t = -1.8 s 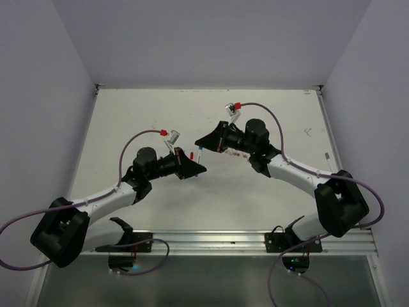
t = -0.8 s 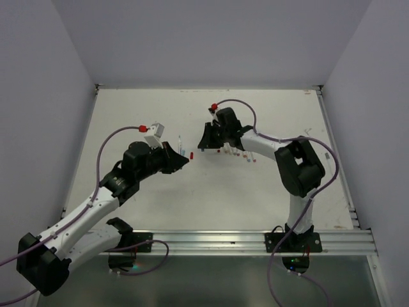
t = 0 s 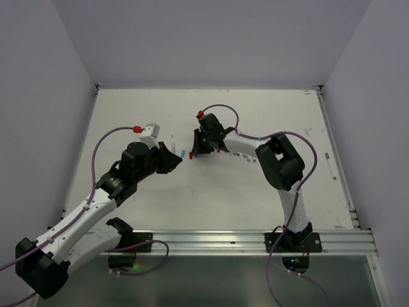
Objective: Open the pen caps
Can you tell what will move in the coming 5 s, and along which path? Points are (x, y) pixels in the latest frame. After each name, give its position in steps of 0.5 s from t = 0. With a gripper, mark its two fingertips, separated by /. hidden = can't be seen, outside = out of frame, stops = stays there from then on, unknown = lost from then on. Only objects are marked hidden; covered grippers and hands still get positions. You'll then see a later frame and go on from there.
white pen with blue end: (173, 153) (173, 153) (175, 153) (191, 150) (204, 147) (215, 149) stops
blue pen cap: (196, 154) (187, 155) (187, 155) hidden (187, 155) (187, 155) hidden hidden hidden hidden hidden
robot's left gripper: (179, 158)/(180, 158) (179, 158)/(181, 158) (181, 159)/(182, 159) (194, 159)/(195, 159) (208, 153)/(209, 152) (210, 155)/(216, 154) (209, 158)/(216, 157) (207, 157)/(213, 157) (205, 167)/(212, 169) stops
robot's right gripper: (193, 153)/(195, 153) (185, 153)/(187, 153) (186, 151)/(192, 150) (226, 118)/(248, 118) (261, 131)/(284, 134) (272, 134)/(294, 139) (289, 142)/(312, 148) (317, 158)/(338, 165) (317, 159)/(337, 167) (318, 156)/(336, 163) (319, 156)/(336, 160)

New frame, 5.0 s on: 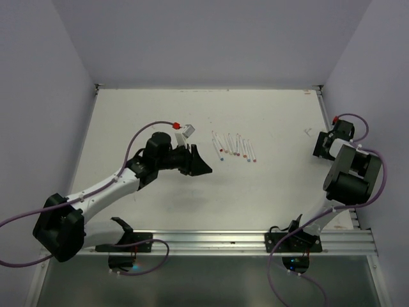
white pen with grey end: hidden hidden hidden (329, 167) (327, 167) (327, 167) hidden hidden (328, 168) (310, 158) (287, 137)
grey pen cap: hidden hidden (327, 156) (324, 157) (321, 159) (321, 159) hidden hidden (322, 159) (303, 149) hidden
robot's left gripper: (206, 168)/(212, 170) (205, 168)/(211, 170) (206, 168)/(211, 170) (206, 167)/(211, 170) (204, 169)/(210, 171) (198, 163)/(204, 166) (198, 169)/(204, 171) (199, 170)/(205, 172) (200, 171)/(206, 173) (198, 172)/(204, 174) (192, 168)/(198, 170)
robot's right gripper: (319, 156)/(336, 160) (321, 153)/(330, 155) (322, 152)/(326, 152) (321, 151)/(325, 151) (309, 146)/(318, 146) (323, 156)/(333, 153) (321, 165)/(329, 162) (322, 167)/(330, 164) (324, 166)/(327, 165) (311, 156)/(313, 155) (278, 131)/(279, 130)

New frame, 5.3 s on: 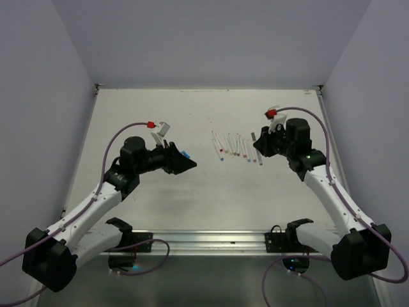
white pen with grey end: (257, 149) (230, 164) (212, 174) (208, 172) (207, 171) (208, 171) (208, 171) (209, 164) (209, 156) (210, 150) (211, 151)
grey pen cap: (254, 136) (227, 151) (208, 162) (205, 161) (204, 160) (205, 158) (201, 149) hidden hidden hidden (180, 160)
robot's left gripper: (190, 161)/(196, 163) (198, 157)/(202, 159) (205, 157)/(209, 159) (207, 155)/(208, 155) (207, 155)/(207, 155) (208, 154)/(208, 154) (206, 149)/(207, 149) (191, 143)/(191, 143) (174, 149)/(175, 149) (176, 155)/(176, 155) (180, 158)/(181, 158)
robot's right gripper: (255, 144)/(256, 143) (227, 159)/(228, 159) (207, 167)/(208, 167) (205, 165)/(205, 165) (204, 170)/(215, 165) (200, 175)/(207, 171) (202, 170)/(203, 170) (209, 172)/(211, 171) (212, 156)/(214, 155) (210, 152)/(212, 151) (210, 152)/(213, 151)

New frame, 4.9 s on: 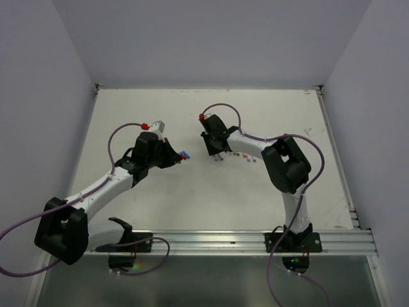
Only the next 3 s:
grey pen cap: (179, 161) (184, 158) (189, 154) stops
robot's left gripper: (180, 158)/(180, 158) (186, 154)/(187, 154) (190, 152)/(191, 152) (191, 153)/(191, 153) (187, 153)/(190, 152) (184, 154)/(190, 152) (186, 145)/(196, 142)
robot's right gripper: (210, 152)/(213, 151) (209, 152)/(214, 150) (214, 140)/(220, 138) (222, 148)/(228, 146) (221, 147)/(228, 145) (222, 150)/(228, 148) (224, 155)/(245, 152)

